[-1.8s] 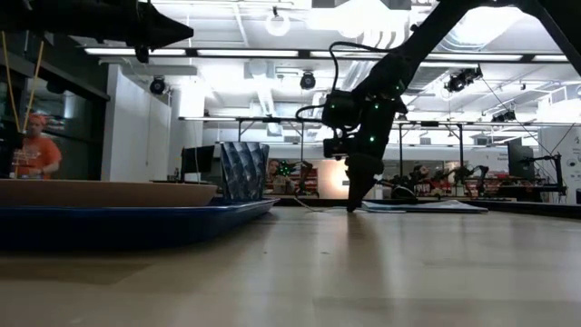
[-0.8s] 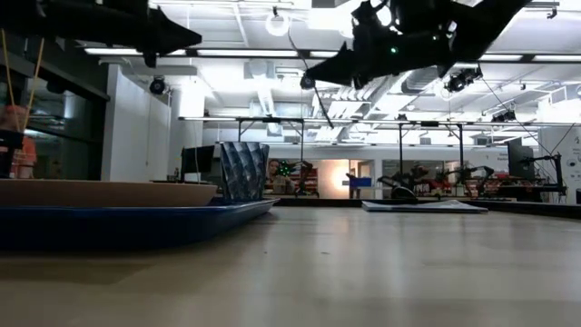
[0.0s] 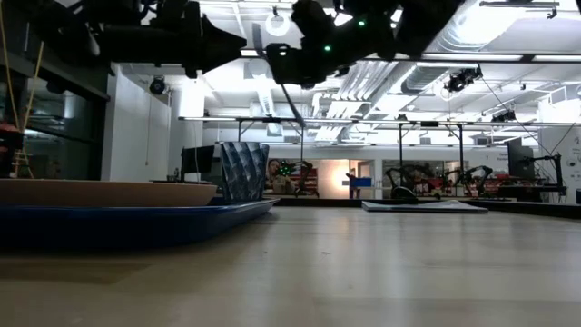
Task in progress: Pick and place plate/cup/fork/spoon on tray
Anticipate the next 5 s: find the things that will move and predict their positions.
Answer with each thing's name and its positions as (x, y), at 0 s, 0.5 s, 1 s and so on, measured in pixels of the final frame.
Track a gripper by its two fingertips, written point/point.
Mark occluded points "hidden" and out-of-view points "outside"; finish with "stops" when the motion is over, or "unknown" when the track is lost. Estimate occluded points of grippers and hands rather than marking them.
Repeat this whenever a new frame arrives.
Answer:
fork with teal handle: (277, 74) (273, 81) (269, 87) (268, 91) (250, 74) (196, 45) hidden hidden (20, 102) (50, 160) (71, 203)
robot's left gripper: (241, 52)/(246, 42) (241, 51)/(247, 39) (253, 62)/(261, 51) (255, 63)/(255, 63) (240, 54)/(240, 54) outside outside (69, 67)/(69, 67) (23, 122)/(23, 121) (61, 179)/(60, 178) (100, 199)/(89, 197)
robot's right gripper: (277, 79)/(277, 79) (271, 81)/(271, 81) (267, 88)/(267, 88) (267, 91)/(268, 91) (275, 94)/(286, 91) (284, 88)/(295, 84) (288, 95)/(299, 92) stops

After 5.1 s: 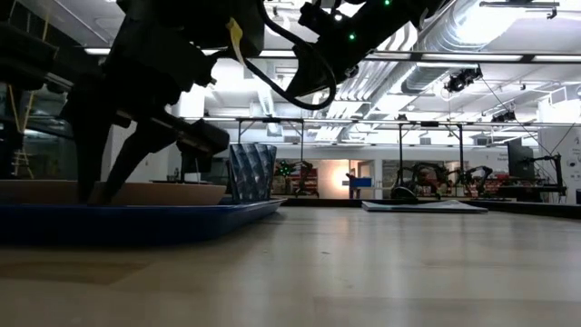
fork with teal handle: (73, 207) (73, 208) (73, 208) (73, 208) (73, 208) (83, 208) (95, 208) stops
robot's left gripper: (103, 200)/(89, 197) (124, 183)/(96, 177) (53, 140)/(53, 139) (91, 172)/(91, 172) (89, 197)/(89, 197) (107, 214)/(107, 214) (131, 214)/(131, 214) (147, 90)/(147, 90) outside (230, 23)/(230, 23) outside
robot's right gripper: (286, 96)/(297, 93) (286, 96)/(297, 93) (287, 97)/(298, 94) (286, 96)/(297, 94) (286, 96)/(297, 94) (286, 96)/(297, 94) (286, 96)/(297, 94) (298, 108)/(307, 103) (382, 109)/(393, 107) outside outside

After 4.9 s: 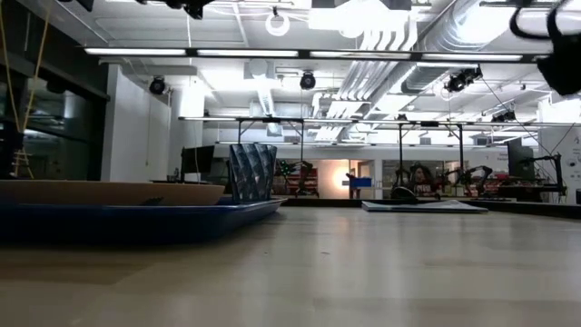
spoon with orange handle: hidden hidden hidden hidden hidden hidden hidden (284, 30) (275, 26) (271, 26) (245, 30)
robot's left gripper: outside outside outside outside outside outside (246, 20)/(245, 18) (262, 45)/(256, 35) (283, 49)/(277, 36) (281, 39)/(280, 37) (259, 48)/(259, 47)
robot's right gripper: outside outside outside outside outside (514, 122)/(514, 122) (314, 25)/(314, 25) outside outside outside (280, 5)/(286, 13)

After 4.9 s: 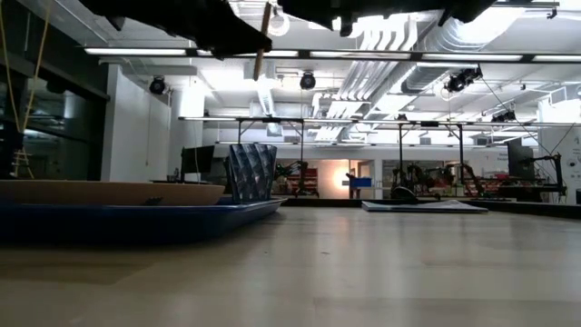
spoon with orange handle: (264, 27) (168, 39) (97, 68) (62, 125) (27, 182) (59, 209) stops
robot's left gripper: (269, 46)/(268, 44) (192, 56)/(191, 53) outside outside outside outside outside (149, 3)/(149, 3) (165, 21)/(165, 21) (161, 41)/(161, 41) (150, 1)/(150, 1)
robot's right gripper: (277, 1)/(281, 8) (293, 18)/(300, 26) (293, 23)/(301, 31) (294, 24)/(300, 31) (294, 24)/(300, 32) (294, 25)/(301, 33) (294, 25)/(301, 33) (294, 27)/(301, 35) stops

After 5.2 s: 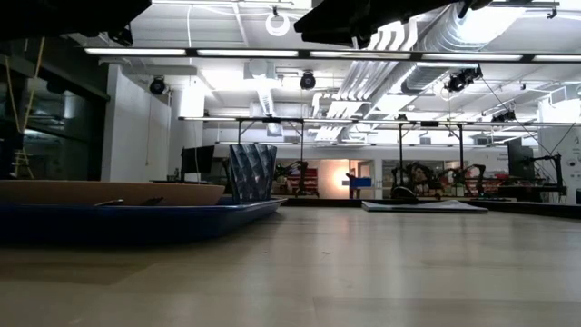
robot's left gripper: (150, 2)/(150, 2) (150, 3)/(150, 3) (150, 3)/(150, 2) (150, 2)/(150, 2) outside outside outside (150, 8)/(150, 8) (150, 8)/(150, 8) (150, 9)/(150, 9) (145, 19)/(145, 19)
robot's right gripper: (294, 29)/(301, 37) (294, 29)/(301, 37) (320, 32)/(326, 40) (344, 45)/(349, 52) (414, 42)/(417, 55) (418, 37)/(421, 51) (418, 38)/(421, 51) (426, 54)/(427, 64) (441, 84)/(441, 85) (440, 102)/(440, 102) (440, 104)/(440, 104)

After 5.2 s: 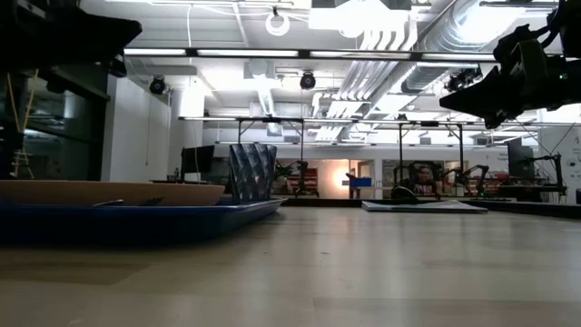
robot's left gripper: (140, 28)/(140, 28) (134, 66)/(134, 66) (138, 66)/(138, 66) (141, 57)/(141, 57) (139, 68)/(139, 68) stops

